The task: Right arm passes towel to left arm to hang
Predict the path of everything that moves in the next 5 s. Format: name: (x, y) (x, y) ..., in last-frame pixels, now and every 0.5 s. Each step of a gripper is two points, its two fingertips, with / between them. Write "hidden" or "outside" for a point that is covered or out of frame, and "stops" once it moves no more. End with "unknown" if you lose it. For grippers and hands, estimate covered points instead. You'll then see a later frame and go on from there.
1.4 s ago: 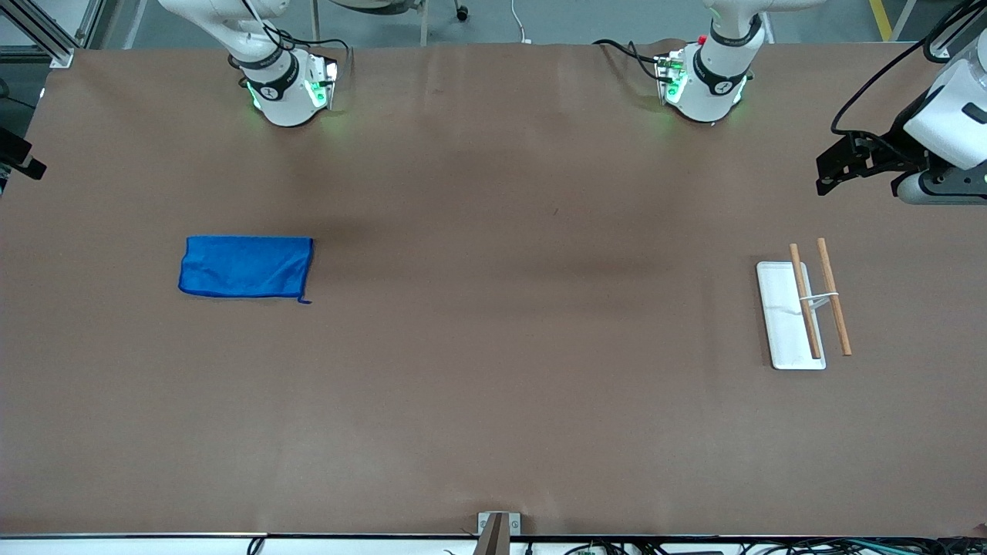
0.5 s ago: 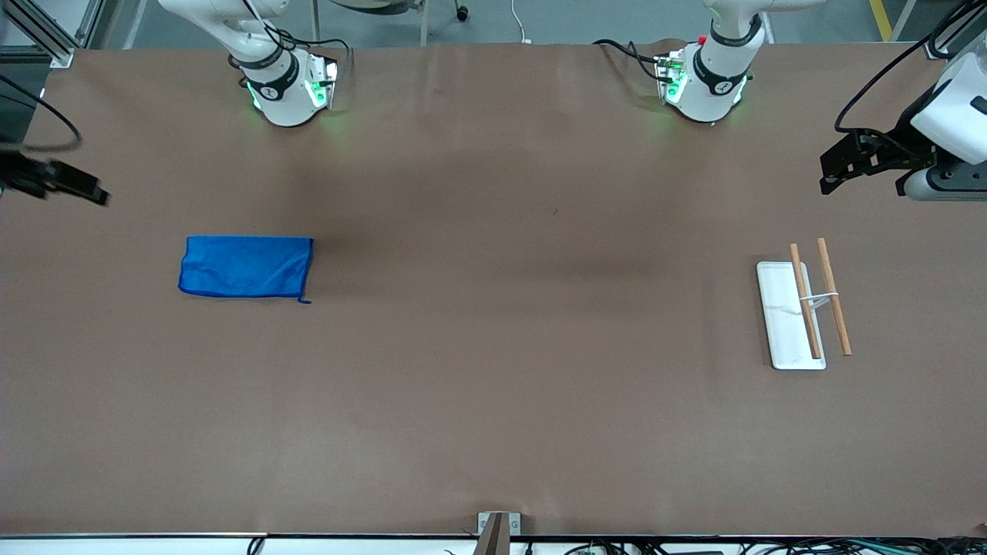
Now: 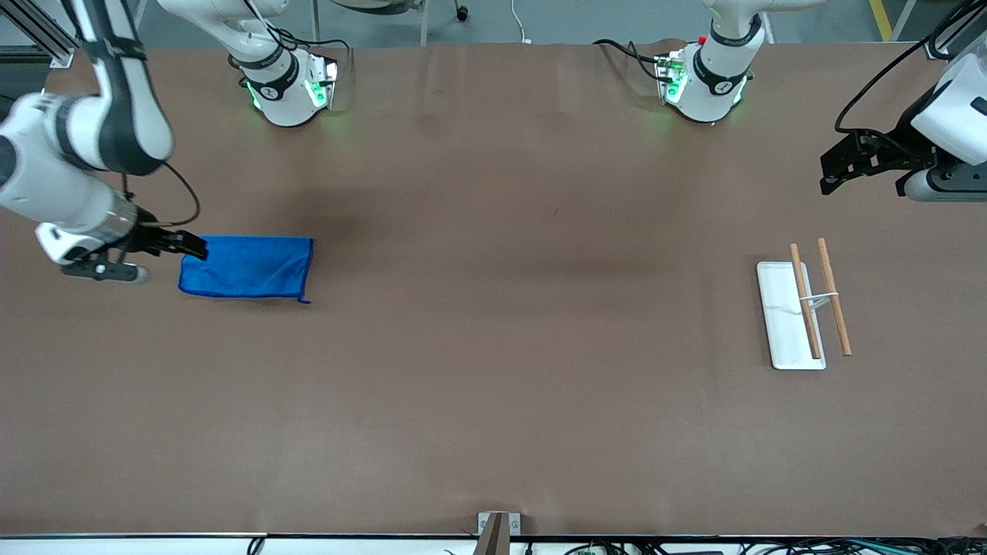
blue towel: (245, 267) (246, 267) (246, 267) (247, 267) (249, 268) (252, 265) (248, 262) (310, 265) (407, 254) (478, 228) (521, 207)
robot's left gripper: (825, 189)/(894, 190) (825, 189)/(894, 191) (825, 190)/(894, 191) (825, 190)/(894, 191) (825, 190)/(894, 191) (825, 190)/(894, 191) (826, 190)/(894, 191) (813, 190)/(879, 194) (753, 232)/(785, 240) (704, 260)/(709, 265) (637, 248)/(627, 253)
robot's right gripper: (160, 252)/(203, 256) (203, 270)/(241, 273) (210, 272)/(247, 273) (214, 271)/(245, 271) (222, 272)/(240, 272) (228, 263)/(231, 263) (198, 258)/(201, 258) (284, 267)/(286, 266) (402, 255)/(404, 255) (473, 224)/(474, 224) (519, 203)/(520, 203)

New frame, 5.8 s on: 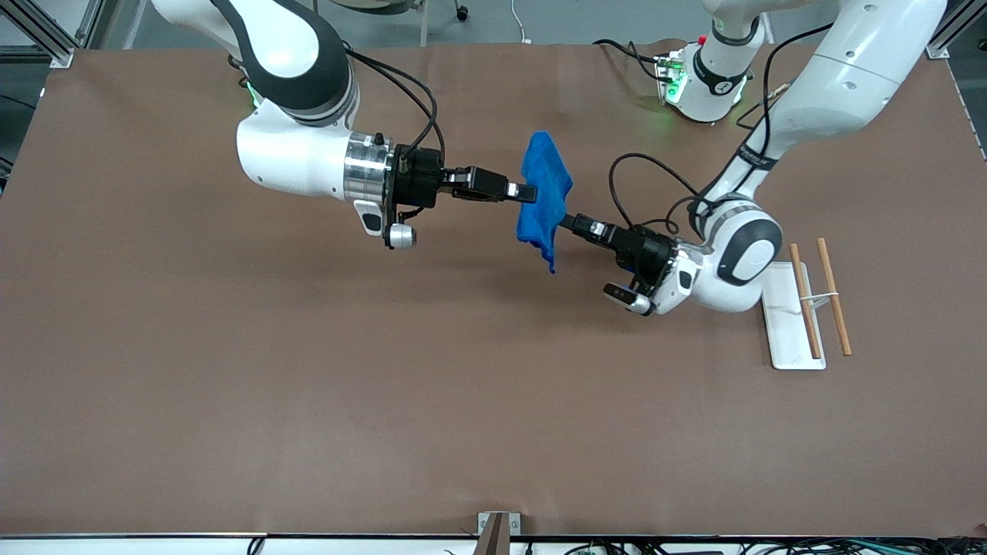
blue towel: (543, 197) (543, 197) (547, 198) (549, 213) (547, 240) (596, 262) (672, 281) (748, 299) (778, 304) (799, 301) (814, 298)
robot's left gripper: (574, 218)/(555, 215) (564, 219)/(542, 215) (574, 215)/(555, 213) (566, 214)/(565, 214) (588, 231)/(588, 231) (650, 245)/(650, 245) (707, 267)/(708, 267) (767, 280)/(768, 279) (804, 284)/(805, 283) (834, 282)/(835, 282) (853, 279)/(854, 278)
robot's right gripper: (535, 194)/(536, 194) (535, 194)/(536, 194) (535, 194)/(536, 194) (535, 194)/(536, 193) (527, 203)/(532, 200) (403, 255)/(423, 248) (253, 272)/(296, 272) (104, 236)/(154, 249) outside/(41, 185) outside/(35, 175) outside/(50, 189)

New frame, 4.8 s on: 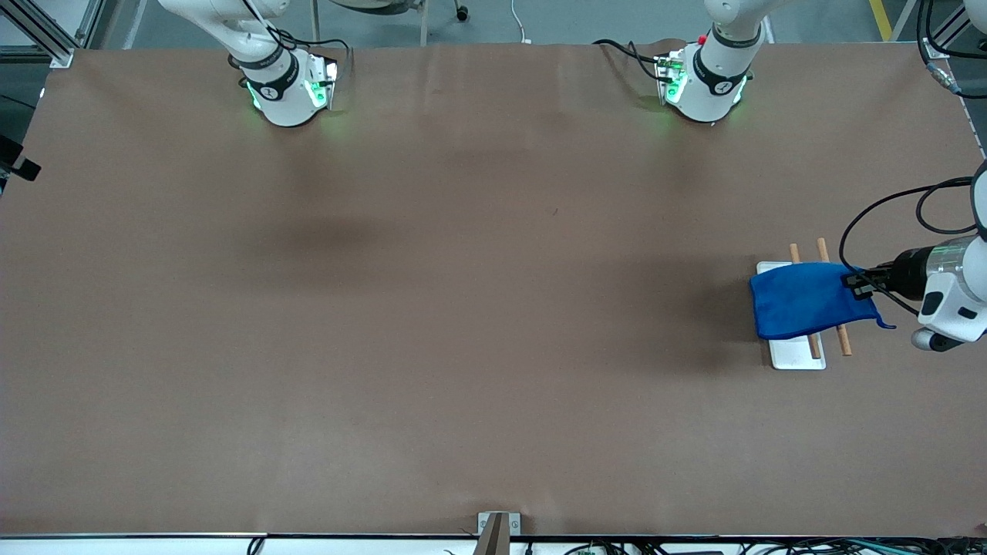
blue towel: (810, 299) (819, 298) (828, 295) (830, 293) (833, 293) (835, 291) (822, 292) (809, 293) (800, 293) stops
robot's left gripper: (844, 281)/(845, 281) (863, 276)/(864, 275) (883, 271)/(884, 271) (891, 269)/(892, 269) (896, 273)/(897, 272) (900, 278)/(901, 278) (888, 285)/(903, 280) (908, 295)/(949, 284) (937, 298)/outside (925, 272)/outside (922, 217)/outside
robot's right gripper: outside/(37, 174) outside/(46, 193) stops

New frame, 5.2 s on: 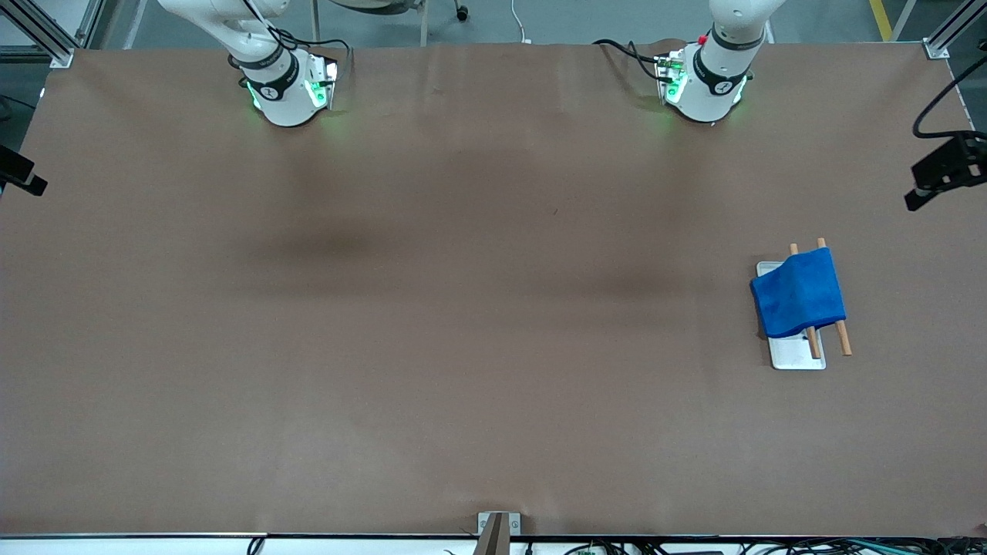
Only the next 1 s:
robot's left gripper: (911, 206)/outside (874, 192)/(951, 197) (835, 169)/(906, 176)

